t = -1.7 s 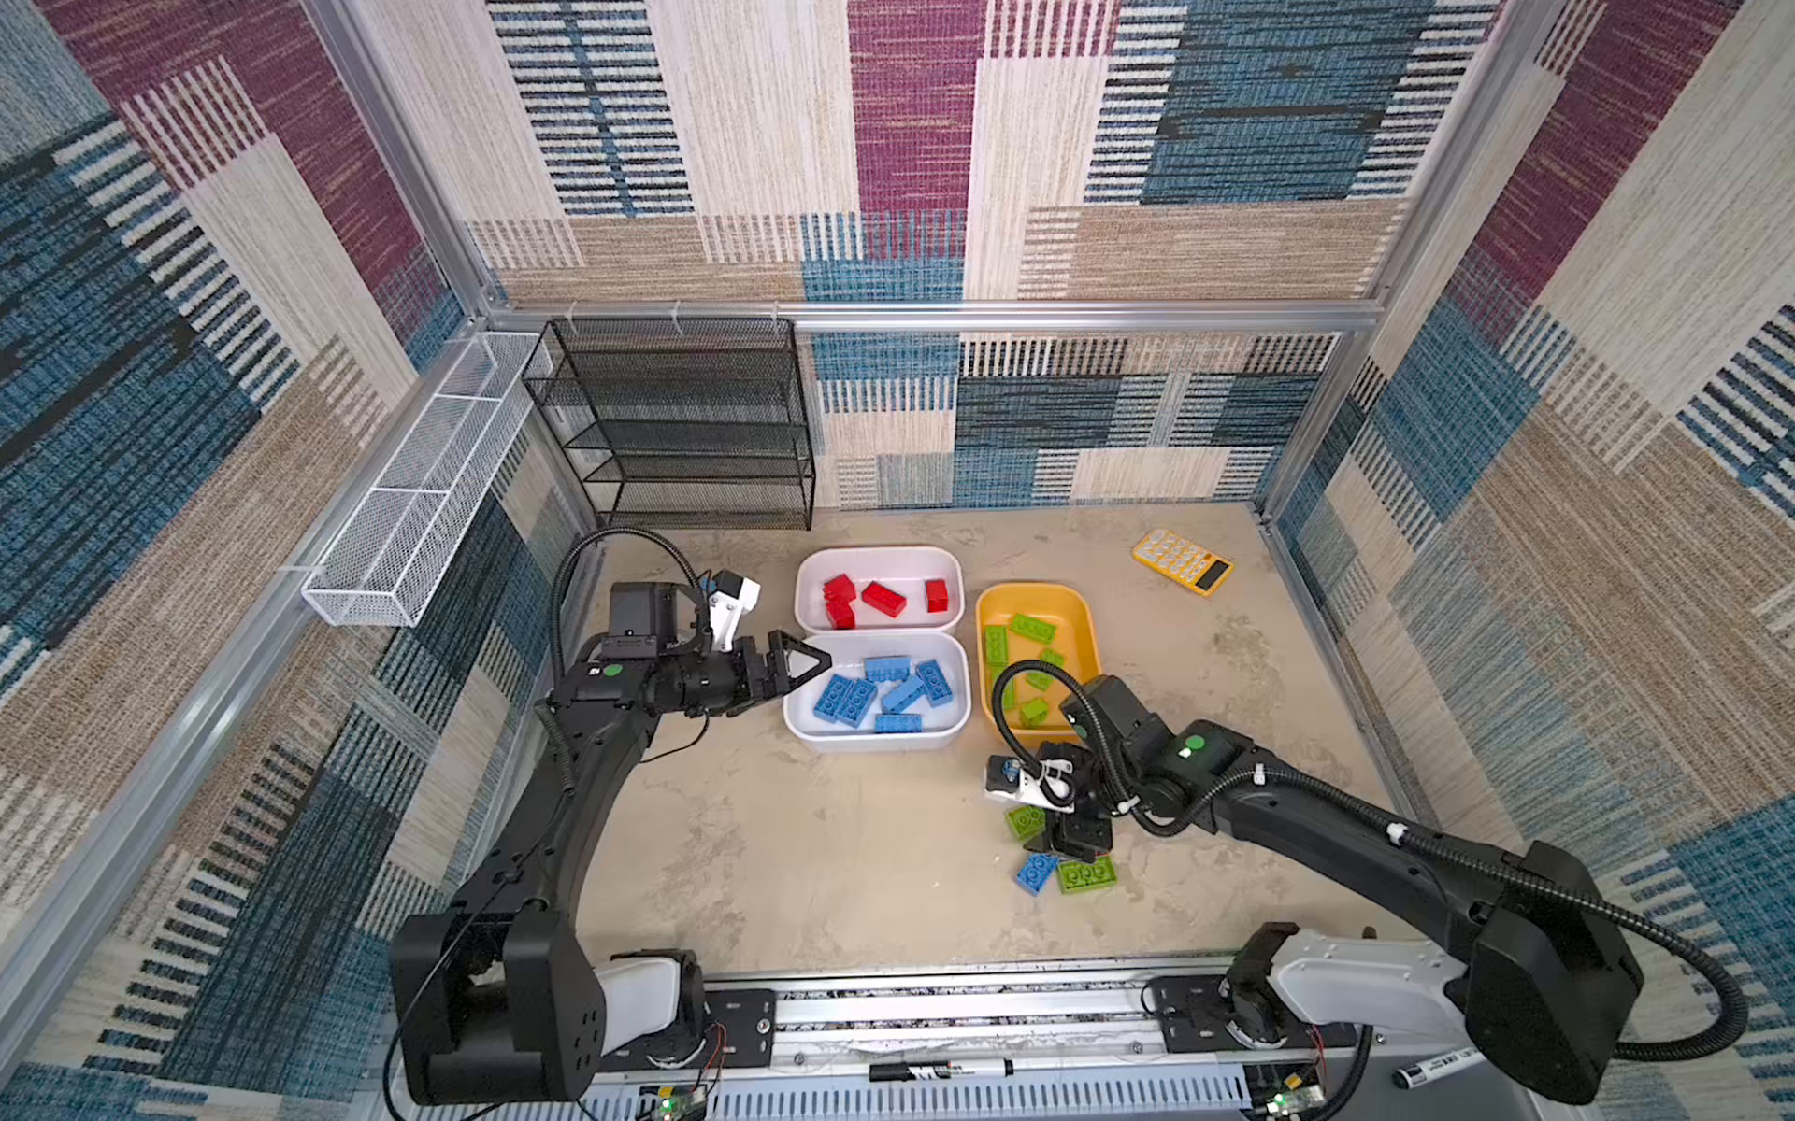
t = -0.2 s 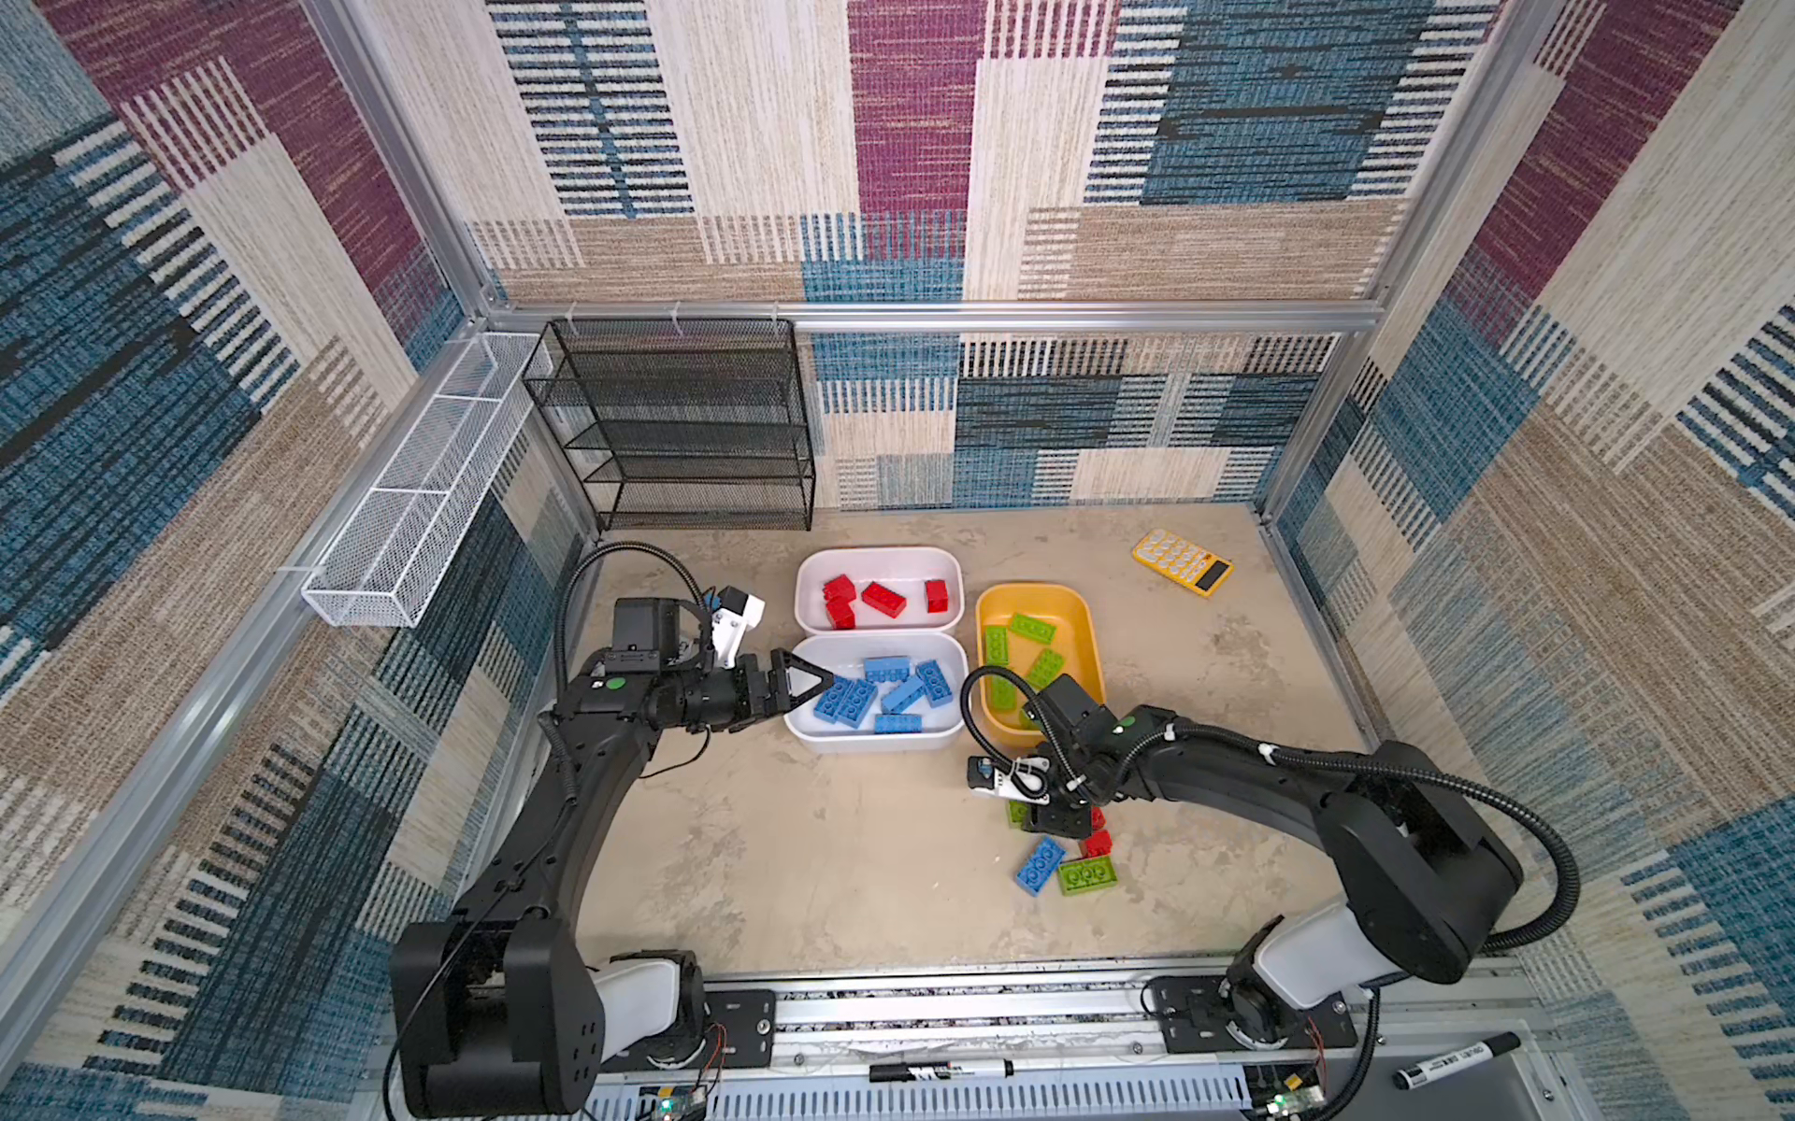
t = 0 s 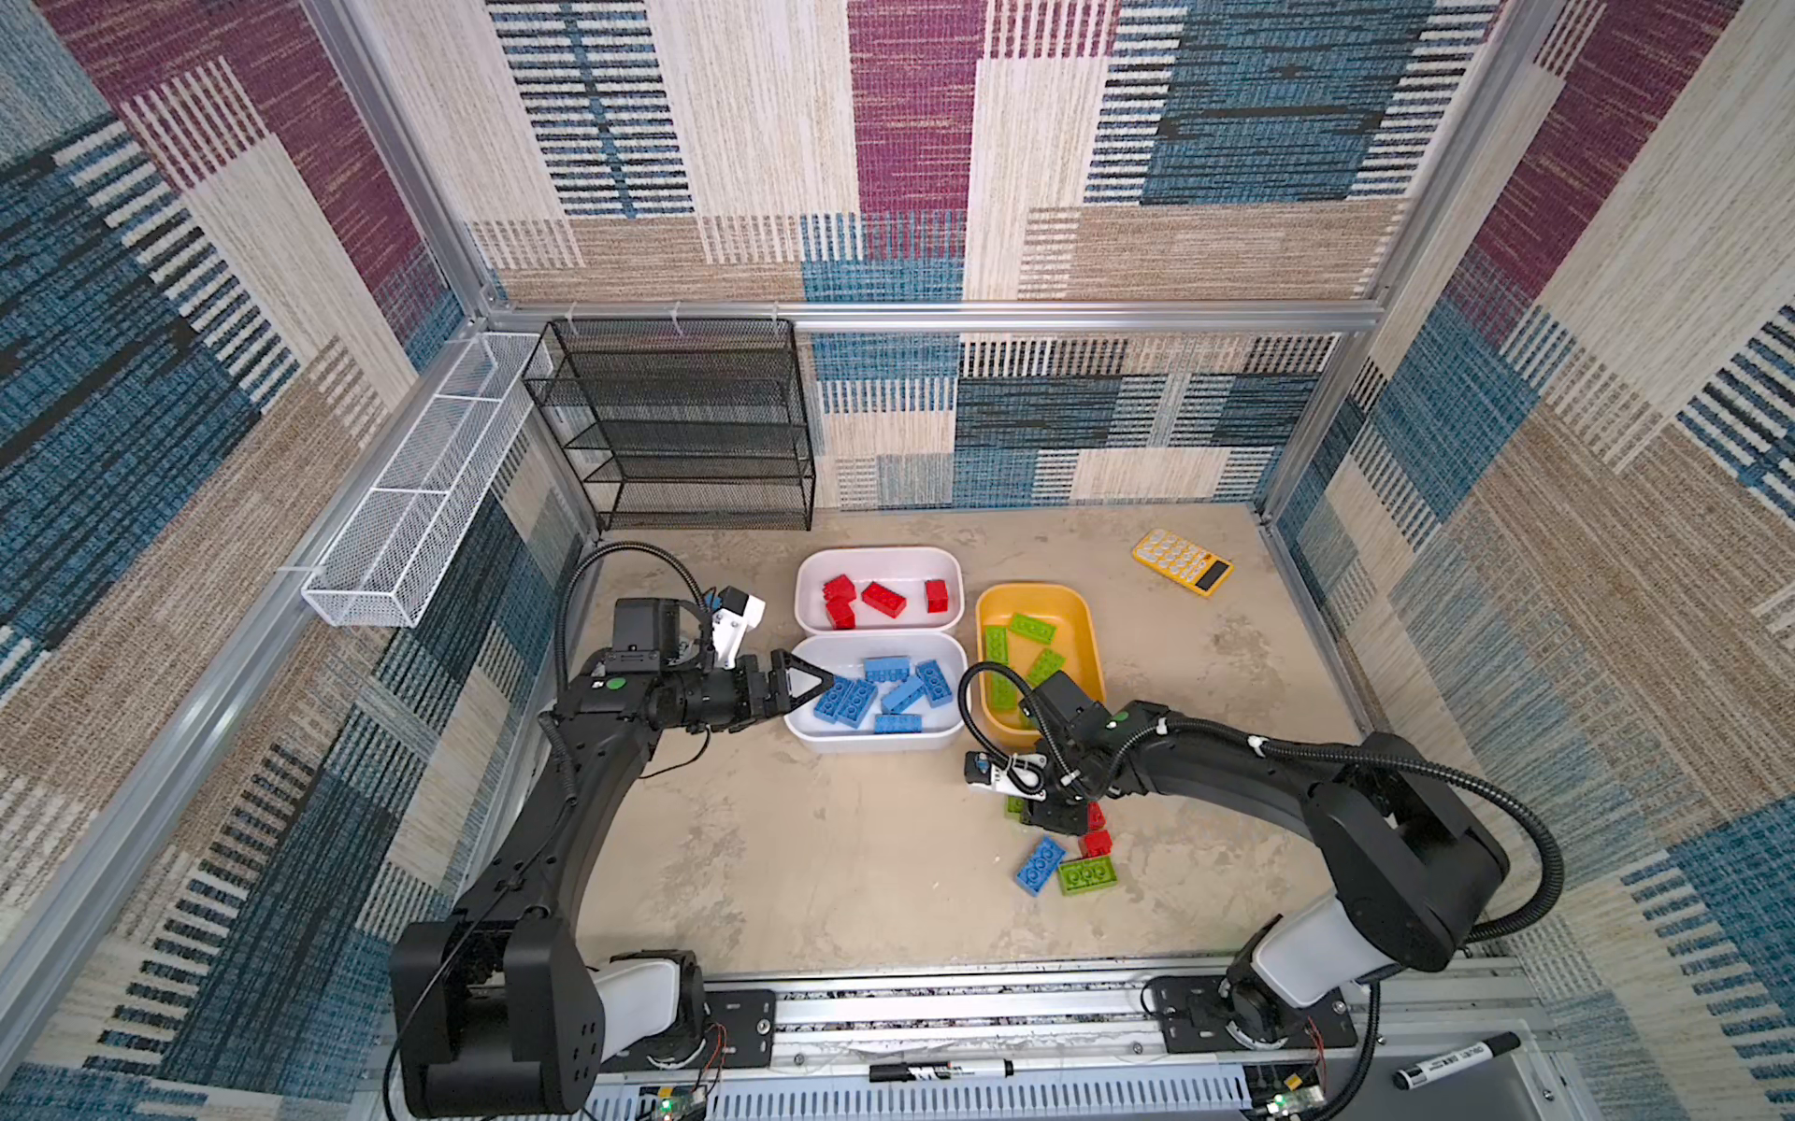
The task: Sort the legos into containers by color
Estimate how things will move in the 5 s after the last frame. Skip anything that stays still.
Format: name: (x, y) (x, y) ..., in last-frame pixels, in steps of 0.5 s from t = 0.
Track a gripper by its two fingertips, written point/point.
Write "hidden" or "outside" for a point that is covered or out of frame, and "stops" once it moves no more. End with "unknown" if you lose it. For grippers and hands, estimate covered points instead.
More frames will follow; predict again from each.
green lego brick: (1024, 810) (1029, 736) (1035, 661) (1035, 664) (1035, 664) (1035, 664) (1035, 664) (1035, 664) hidden hidden (1035, 664)
blue lego brick: (1041, 863) (1041, 863) (1041, 863) (1041, 863) (1041, 864) (1040, 869) (1017, 839) (967, 735) (931, 702) stops
robot's right gripper: (1026, 820)/(1027, 796) (1010, 705)/(1017, 682) (1020, 666)/(1030, 643) (1020, 702)/(1038, 651) (1054, 864)/(1051, 792) (1047, 904)/(1033, 835) (1037, 878)/(1033, 851) (952, 727)/(955, 701) (923, 723)/(924, 691) (976, 756)/(983, 706) (1056, 823)/(1072, 767)

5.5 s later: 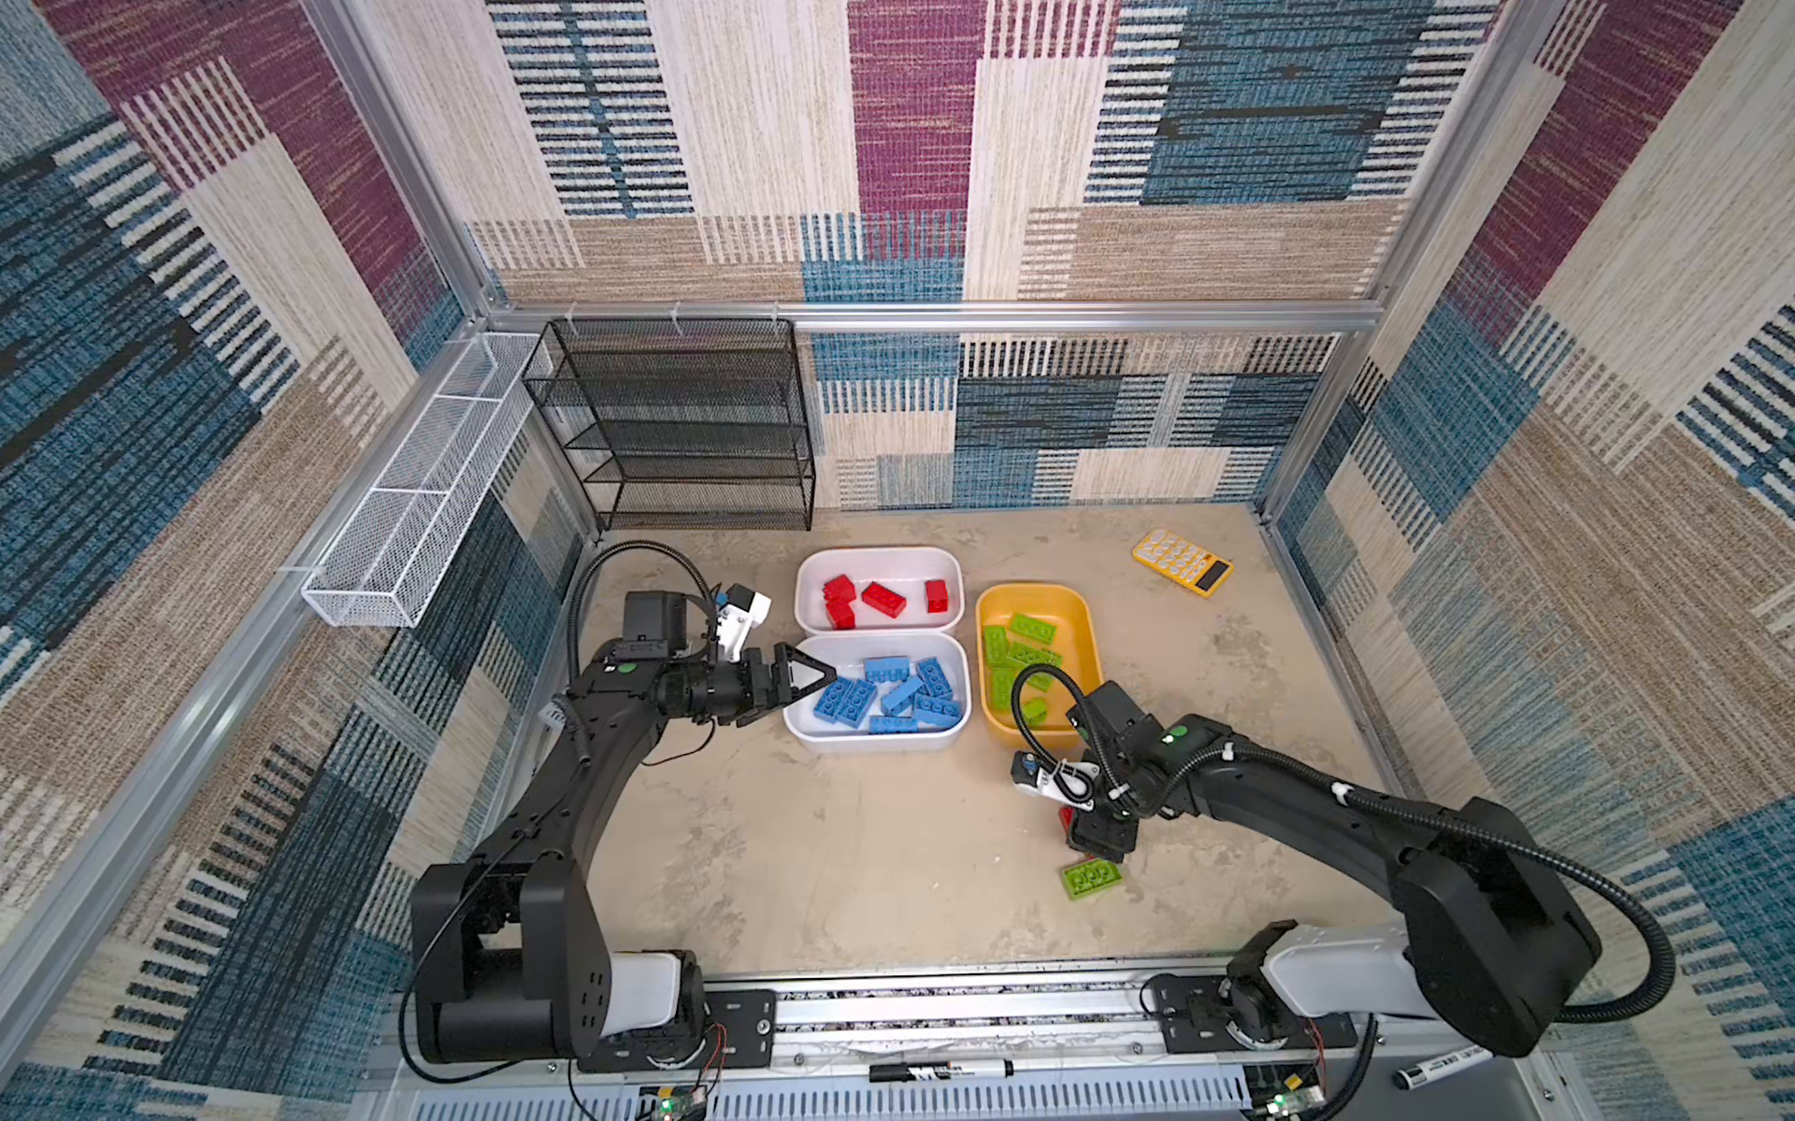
red lego brick: (1080, 816) (1086, 810) (1087, 802) (1069, 770) (1009, 682) (923, 589) (907, 583) stops
robot's left gripper: (797, 693)/(834, 675) (797, 700)/(834, 682) (797, 702)/(834, 685) (797, 700)/(834, 684) (792, 669)/(831, 656) (790, 654)/(828, 639) (789, 656)/(828, 640) (792, 664)/(830, 646) stops
robot's right gripper: (1074, 846)/(1085, 791) (1080, 818)/(1090, 774) (1086, 826)/(1094, 788) (1076, 800)/(1081, 776) (1001, 684)/(1009, 662) (920, 598)/(929, 579) (919, 604)/(939, 567) (1005, 702)/(1032, 664) (1094, 826)/(1112, 775) (1117, 865)/(1128, 828) (1116, 839)/(1126, 810)

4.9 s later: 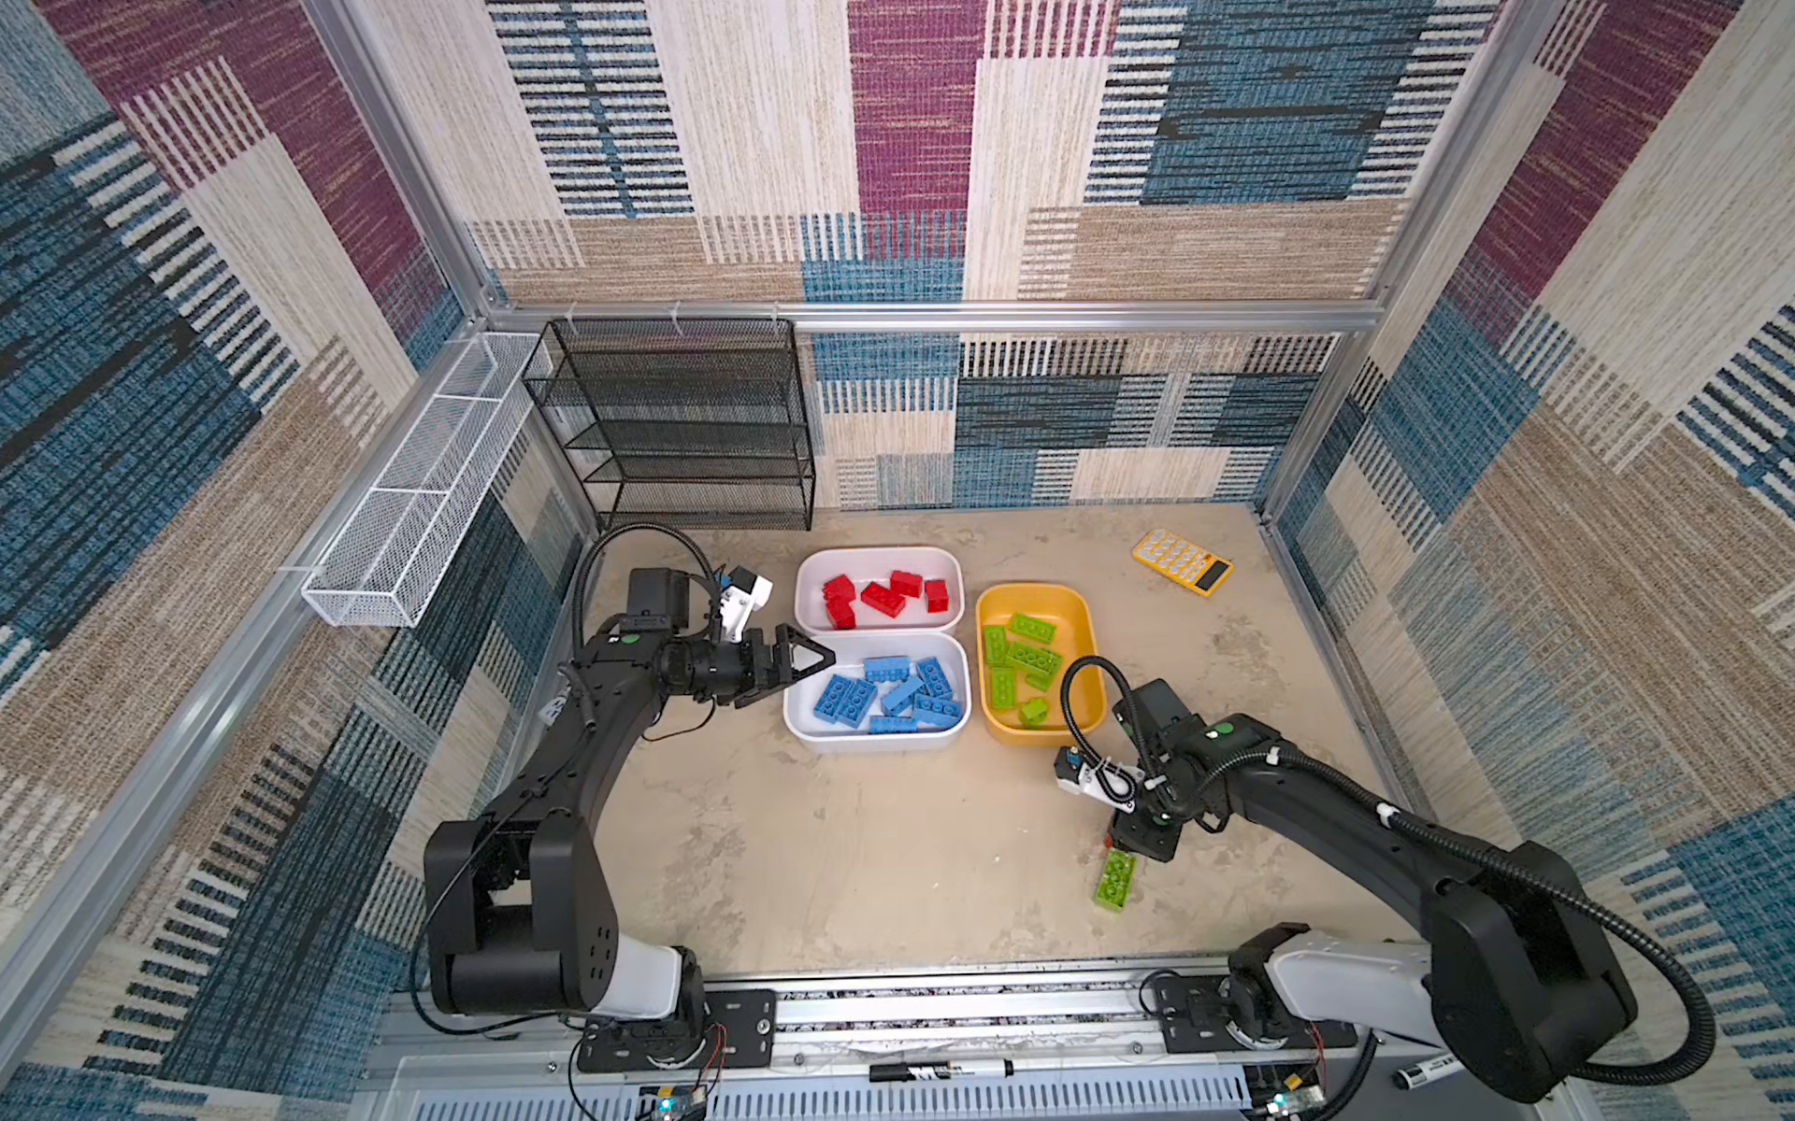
small red lego brick: (1119, 835) hidden hidden hidden (1032, 670) (928, 591) (920, 617) stops
robot's right gripper: (1118, 845)/(1127, 816) (1121, 842)/(1131, 815) (1124, 848)/(1134, 821) (1119, 826)/(1126, 810) (1022, 677)/(1031, 662) (921, 600)/(930, 588) (917, 614)/(938, 583) (1005, 702)/(1047, 685) (1100, 835)/(1157, 855) (1099, 868)/(1142, 887) (1088, 833)/(1113, 842)

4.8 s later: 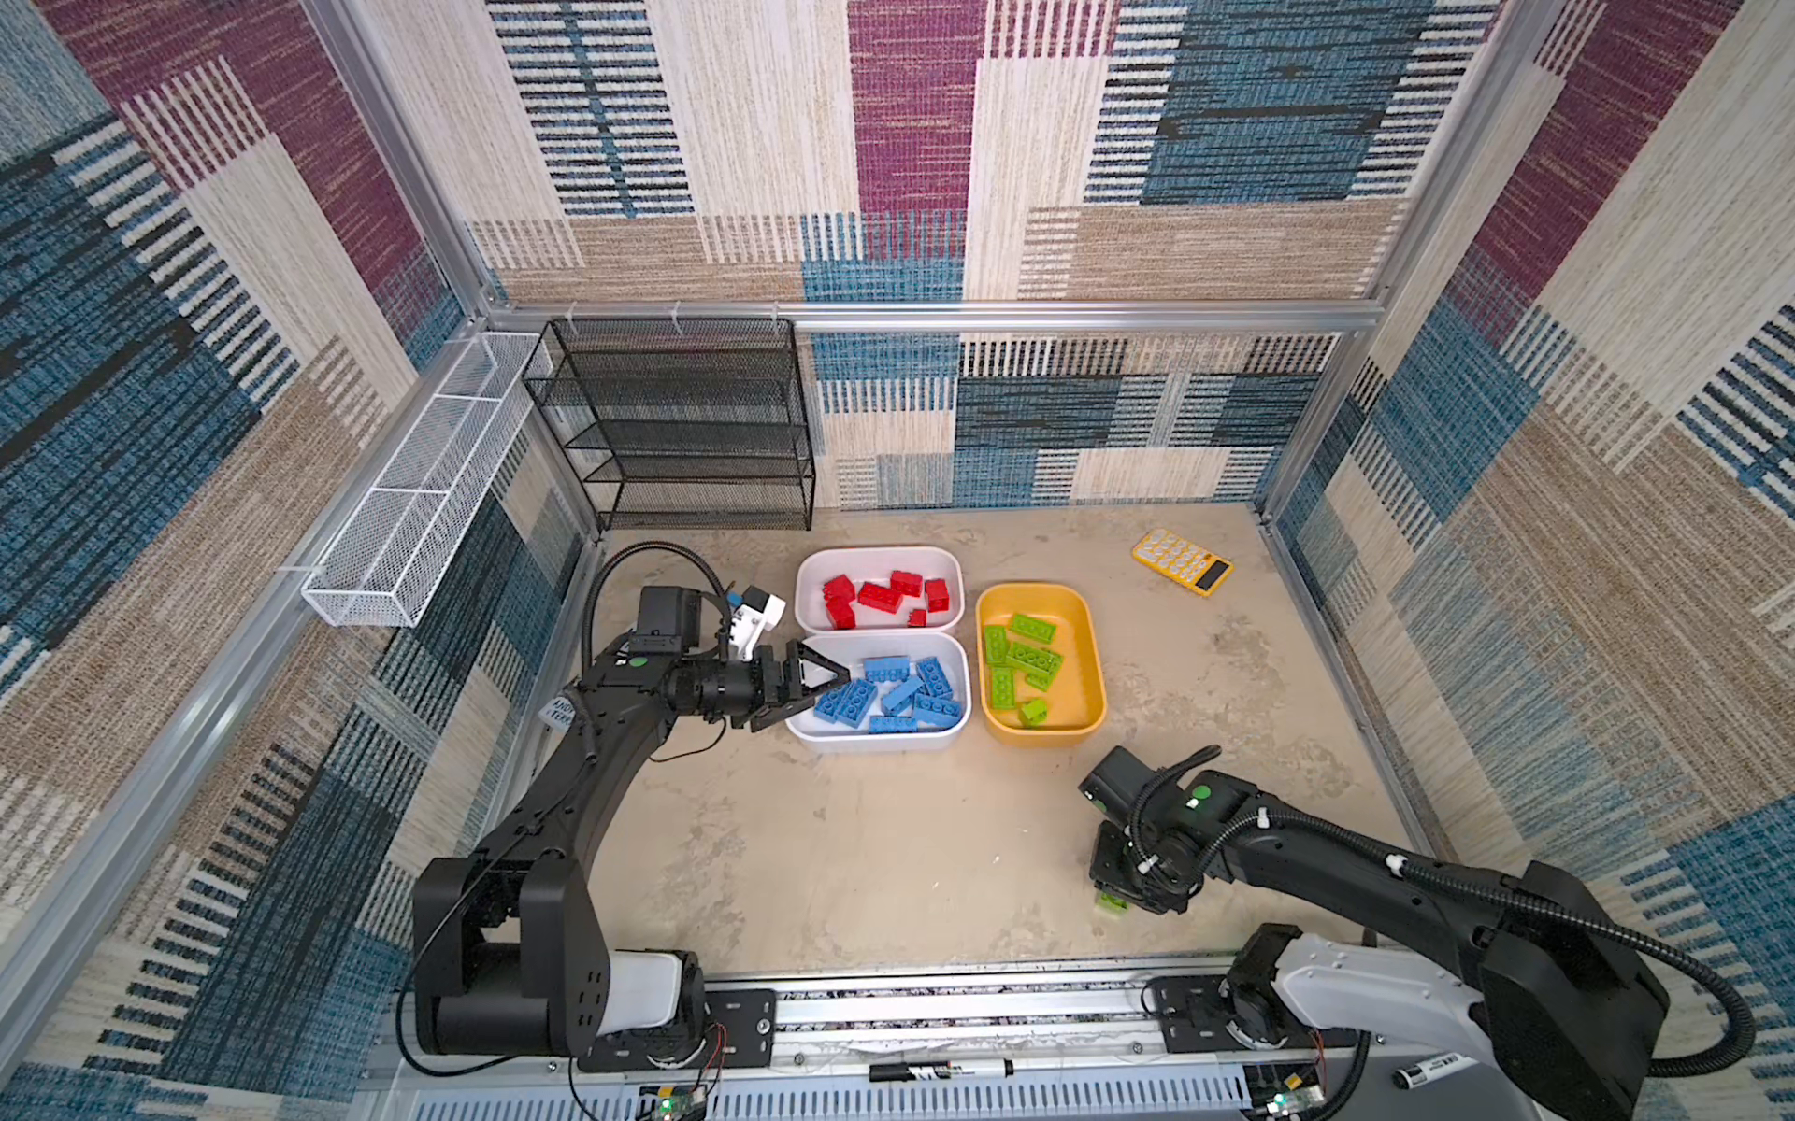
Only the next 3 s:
green lego brick: (1116, 883) hidden (1066, 689) stops
robot's left gripper: (814, 700)/(848, 677) (814, 691)/(848, 668) (812, 673)/(847, 653) (719, 683)/(783, 670) (687, 676)/(754, 675) stops
robot's right gripper: (1100, 883)/(1126, 894) (1061, 687)/(1085, 693) (1043, 675)/(1080, 678) (1121, 633)/(1192, 643) (1155, 667)/(1224, 675) (1145, 660)/(1213, 655) (1146, 651)/(1214, 645)

